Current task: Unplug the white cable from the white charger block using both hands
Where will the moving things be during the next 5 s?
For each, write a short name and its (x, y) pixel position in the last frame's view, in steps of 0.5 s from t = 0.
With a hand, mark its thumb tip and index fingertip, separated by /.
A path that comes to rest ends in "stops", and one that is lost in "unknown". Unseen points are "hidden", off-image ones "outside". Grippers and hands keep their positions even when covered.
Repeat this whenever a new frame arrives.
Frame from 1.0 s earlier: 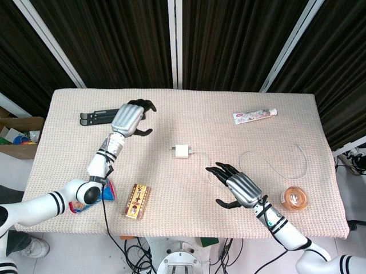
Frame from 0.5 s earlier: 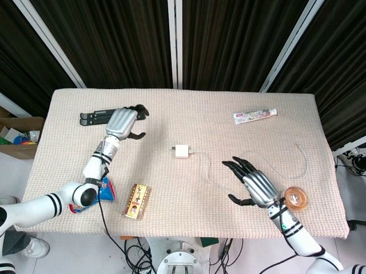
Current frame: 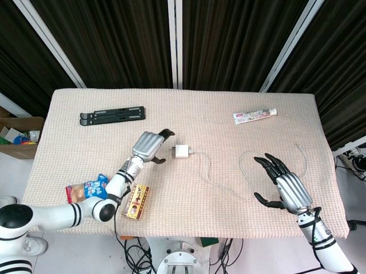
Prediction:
white charger block: (182, 151) (183, 148) (183, 147) (183, 146) (185, 146) (179, 146) (178, 147) (181, 146) (183, 146) (180, 144) (166, 140)
left robot hand: (165, 160)/(174, 134) (175, 154)/(182, 129) (177, 154)/(183, 134) (179, 154)/(184, 138) (182, 152)/(185, 138) (175, 152)/(179, 138) (175, 154)/(179, 139) (178, 153)/(182, 138) (180, 153)/(184, 138) (177, 152)/(181, 136) (163, 147)/(167, 131)
right robot hand: (255, 194)/(254, 158) (254, 194)/(253, 158) (254, 194)/(254, 159) (256, 194)/(256, 159) (256, 194)/(256, 158) (226, 173)/(226, 149) (201, 160)/(201, 145) (192, 153)/(194, 143) (191, 152)/(193, 145) (193, 151)/(195, 145) (203, 151)/(204, 143)

